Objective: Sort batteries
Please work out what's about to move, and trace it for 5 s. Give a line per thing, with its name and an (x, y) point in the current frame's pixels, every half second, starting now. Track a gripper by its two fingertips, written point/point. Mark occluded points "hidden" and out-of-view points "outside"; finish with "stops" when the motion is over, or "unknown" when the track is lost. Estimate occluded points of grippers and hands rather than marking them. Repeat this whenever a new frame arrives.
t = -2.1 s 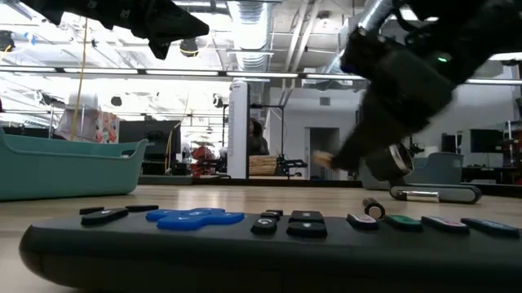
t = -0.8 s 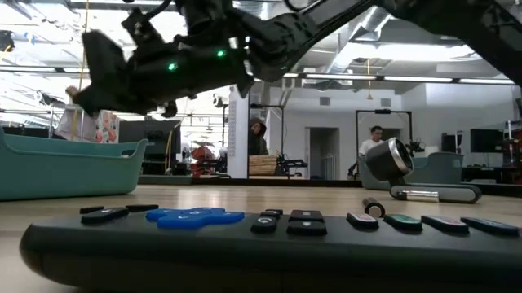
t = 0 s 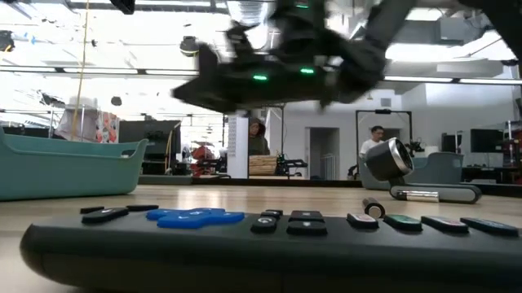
black and copper battery: (374, 208) (374, 208) (374, 208) (374, 208) (374, 208) (371, 208) (360, 209) (345, 209) (336, 207) (326, 205) (296, 157)
robot's left gripper: outside (201, 13)/(201, 13) (256, 64)/(255, 62) (332, 124)/(337, 122) (334, 173)/(352, 170) (329, 181)/(357, 174) (350, 207)/(386, 200) (343, 222)/(373, 224) (323, 234)/(336, 241) (317, 236)/(320, 237) (302, 171)/(305, 172)
robot's right gripper: (166, 93)/(177, 99) (290, 51)/(294, 55) (352, 16)/(355, 19) (357, 11)/(360, 16) outside/(380, 1) stops

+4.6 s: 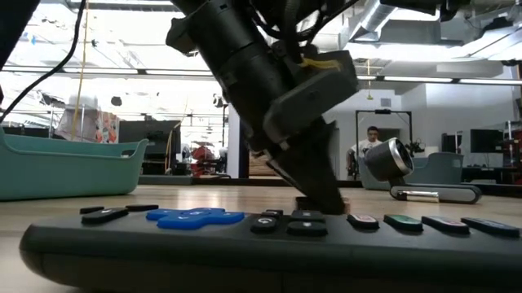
black and copper battery: (322, 205) (286, 139) (222, 93) (122, 118) hidden hidden hidden hidden hidden hidden hidden
robot's left gripper: (319, 221)/(322, 222) (298, 148)/(300, 148) (236, 94)/(238, 93) (130, 123)/(132, 123) (113, 131)/(125, 128) (191, 61)/(197, 52) (193, 65)/(198, 59) stops
robot's right gripper: outside/(380, 1) outside/(380, 2) outside/(381, 3) outside/(381, 4) (377, 3)/(379, 9) (358, 37)/(359, 40) (412, 133)/(409, 130) (406, 172)/(410, 163) (412, 193)/(413, 180) (409, 199)/(411, 186) (413, 209)/(414, 197)

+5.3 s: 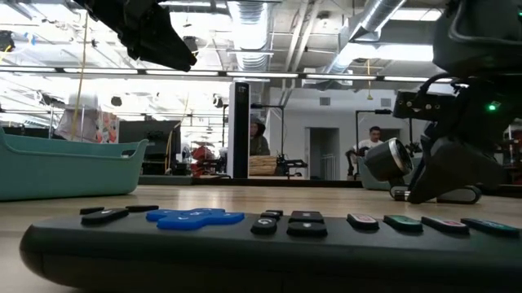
silver battery: (415, 196) (412, 198) (411, 198) (410, 199) (405, 190) (384, 142) (366, 101) (356, 88) (383, 102) hidden hidden
robot's right gripper: (414, 213)/(414, 201) (413, 215)/(413, 207) (415, 220)/(414, 214) (415, 220)/(414, 216) (409, 216)/(407, 214) (383, 165)/(382, 165) (356, 100)/(355, 101) (348, 90)/(348, 90) (384, 108)/(386, 107) (399, 122)/(405, 120) (388, 126)/(401, 121)

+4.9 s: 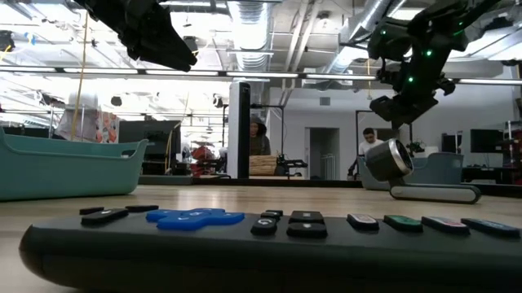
robot's left gripper: (191, 68)/(196, 62) (196, 65)/(200, 58) (204, 46)/(204, 42) (174, 38)/(174, 38) (160, 67)/(160, 67) (144, 74)/(144, 74) (128, 74)/(128, 74) stops
robot's right gripper: (393, 129)/(407, 123) (337, 95)/(343, 95) (354, 35)/(353, 36) (420, 29)/(420, 29) (443, 45)/(443, 45) (451, 54)/(451, 54) (449, 57)/(449, 57) stops

